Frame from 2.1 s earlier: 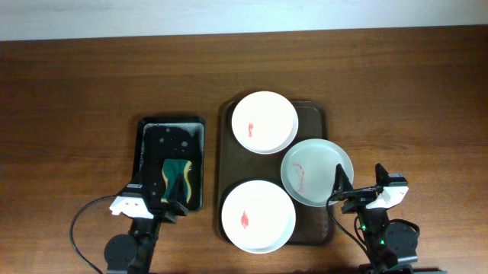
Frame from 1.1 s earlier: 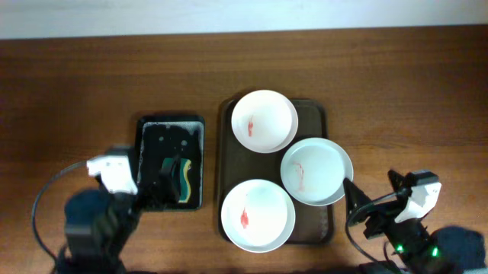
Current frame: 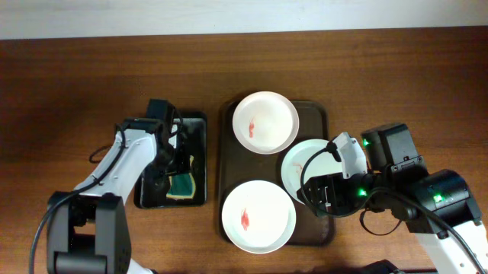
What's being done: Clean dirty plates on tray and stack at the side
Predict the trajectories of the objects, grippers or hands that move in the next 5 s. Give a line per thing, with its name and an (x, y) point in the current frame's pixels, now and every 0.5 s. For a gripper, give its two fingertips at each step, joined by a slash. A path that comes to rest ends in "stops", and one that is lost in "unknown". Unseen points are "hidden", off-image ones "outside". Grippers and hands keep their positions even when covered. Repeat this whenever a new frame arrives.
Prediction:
white plate: (258, 217) (258, 217) (255, 199) (255, 193) (252, 193) (256, 188) (252, 192) (253, 193) (258, 192) (262, 165) (255, 164)
pale blue plate: (316, 172) (316, 172) (323, 166) (323, 166) (319, 165) (323, 162) stops
green and yellow sponge: (181, 178) (176, 180) (187, 170) (245, 189) (233, 189) (249, 184) (261, 187) (225, 184) (181, 173) (177, 170) (177, 170)
robot's left gripper: (168, 173)/(184, 169) (175, 168)/(175, 168) (185, 164)/(185, 164) (247, 182)/(247, 182) (228, 183)/(228, 183) (253, 176)/(253, 176) (256, 185)/(256, 185) (218, 173)/(218, 173) (170, 164)/(179, 162) (150, 167)/(188, 162) (149, 167)/(188, 163)
robot's right gripper: (298, 196)/(331, 188) (293, 202)/(310, 202) (287, 204)/(287, 204) (286, 199)/(287, 200) (285, 198)/(285, 198) (288, 199)/(288, 199) (285, 198)/(285, 198) (286, 199)/(286, 199) (292, 191)/(293, 191) (298, 164)/(298, 164) (289, 166)/(290, 166)

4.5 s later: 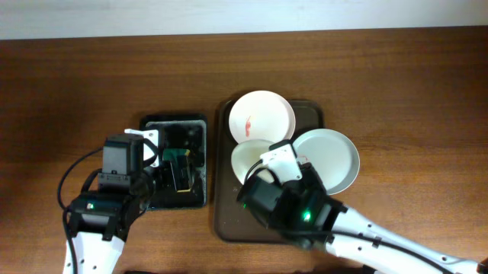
white plate: (262, 165) (255, 164) (255, 164) (271, 158) (327, 143) (407, 149) (399, 155) stops
pale blue plate: (323, 162) (323, 162) (323, 162) (323, 162) (323, 162) (323, 162) (323, 162) (317, 169) (292, 186) (271, 196) (271, 196)
robot's left gripper: (150, 167)/(188, 162) (149, 167)/(188, 163) (149, 167)/(188, 163) (149, 167)/(188, 163) (149, 167)/(188, 163) (149, 167)/(188, 163) (149, 167)/(188, 163) (149, 167)/(188, 163) (149, 167)/(188, 163) (145, 174)/(183, 166) (174, 181)/(180, 179)
robot's right gripper: (298, 164)/(298, 164) (289, 166)/(290, 166) (290, 166)/(290, 166) (300, 160)/(300, 160) (373, 147)/(373, 147) (422, 176)/(424, 179) (364, 146)/(382, 153) (356, 168)/(356, 168) (308, 197)/(308, 197) (306, 185)/(317, 184) (307, 187)/(319, 186)

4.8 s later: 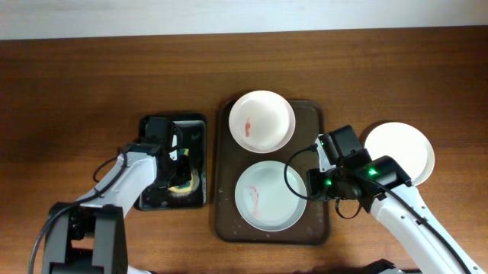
pale blue plate: (271, 196) (271, 196) (271, 196) (271, 196) (267, 192) (263, 188) (272, 181) (263, 185) (271, 180) (275, 170) (284, 167)
green and yellow sponge: (179, 172) (179, 174) (179, 176) (186, 157) (210, 165) (237, 181) (274, 180) (241, 180) (195, 171) (176, 167) (175, 167)
robot's left gripper: (176, 178)/(181, 177) (165, 160)/(177, 158) (164, 163)/(181, 160) (176, 163)/(176, 163) (237, 167)/(237, 167) (247, 187)/(247, 187) (277, 177)/(277, 177) (235, 178)/(235, 178) (165, 164)/(175, 162) (151, 157)/(190, 154) (151, 157)/(190, 154)
robot's right gripper: (307, 187)/(318, 185) (307, 187)/(319, 186) (307, 188)/(319, 187) (308, 187)/(320, 186) (296, 186)/(297, 186) (298, 188)/(299, 188) (304, 186)/(305, 186) (297, 187)/(298, 187) (306, 178)/(306, 178) (311, 169)/(311, 169) (314, 165)/(314, 165)

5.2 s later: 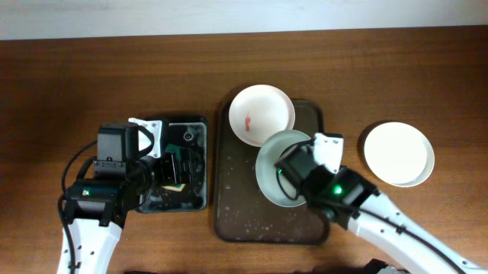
pale blue plate: (291, 168) (288, 174) (285, 179) (281, 183) (270, 182) (259, 181) (279, 175) (286, 160) (288, 152) (302, 146) (356, 146)
green and yellow sponge: (175, 167) (211, 175) (247, 182) (268, 187) (231, 183) (193, 180) (178, 180) stops
robot's left gripper: (158, 158)/(195, 156) (174, 172)/(177, 171) (233, 166)/(233, 166) (262, 189)/(262, 189) (229, 170)/(229, 170) (171, 157)/(171, 157) (160, 167)/(198, 160) (146, 160)/(188, 153) stops
robot's right gripper: (323, 171)/(323, 171) (316, 181)/(316, 181) (315, 184)/(315, 184) (317, 187)/(317, 187) (318, 188)/(318, 188) (284, 181)/(289, 180) (322, 163)/(323, 163) (319, 160)/(319, 160) (324, 157)/(324, 157) (317, 156)/(317, 156) (433, 168)/(433, 168)

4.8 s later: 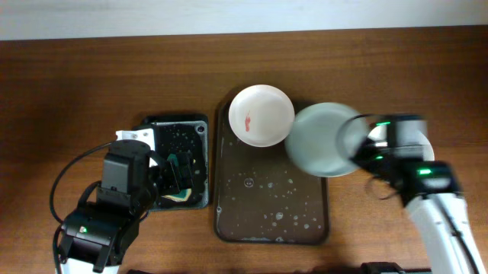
pale blue plate: (327, 140) (400, 155) stops
pale pink plate: (262, 116) (262, 116) (262, 116) (263, 149) (265, 175) (266, 183) (266, 183) (266, 183) (269, 180) (263, 179) (275, 174)
green and yellow sponge: (178, 177) (178, 177) (178, 177) (178, 177) (178, 177) (178, 177) (178, 181) (194, 161) (267, 181) (244, 177) (284, 171)
robot's left gripper: (146, 162)/(188, 155) (146, 162)/(188, 154) (146, 162)/(187, 155) (145, 162)/(187, 155) (145, 163)/(187, 155) (146, 163)/(188, 156) (178, 177)/(186, 176) (193, 161)/(193, 161) (271, 176)/(271, 176) (235, 174)/(235, 174) (287, 171)/(287, 171)
robot's right gripper: (364, 154)/(364, 154) (415, 172)/(424, 191) (295, 121)/(310, 120) (303, 136)/(303, 136) (295, 185)/(304, 186) (306, 187)/(329, 185) (298, 184)/(308, 184) (300, 179)/(311, 179) (301, 179)/(301, 179) (297, 180)/(297, 180) (306, 178)/(306, 178)

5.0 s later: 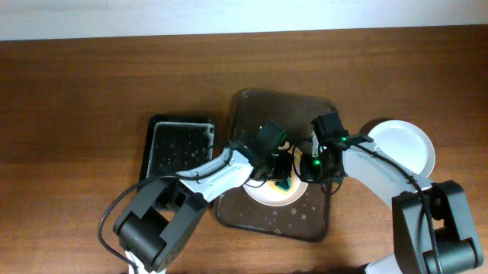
pale pink plate: (275, 174) (268, 179) (283, 180) (279, 170) (276, 160) (290, 151) (307, 145) (344, 135) (387, 131) (399, 151) (399, 151)
green and yellow sponge: (284, 171) (246, 176) (176, 176) (184, 176) (191, 175) stops
robot's left gripper: (287, 171)/(287, 171) (239, 173)/(239, 173) (170, 172)/(173, 172) (153, 169)/(191, 162) stops
robot's right gripper: (306, 178)/(306, 178) (301, 180)/(301, 180) (319, 175)/(319, 175) (309, 160)/(310, 160) (313, 159)/(313, 159) (325, 155)/(325, 155) (347, 153)/(347, 153) (325, 151)/(326, 151) (427, 166)/(427, 166) (338, 186)/(354, 190) (315, 199)/(353, 186)

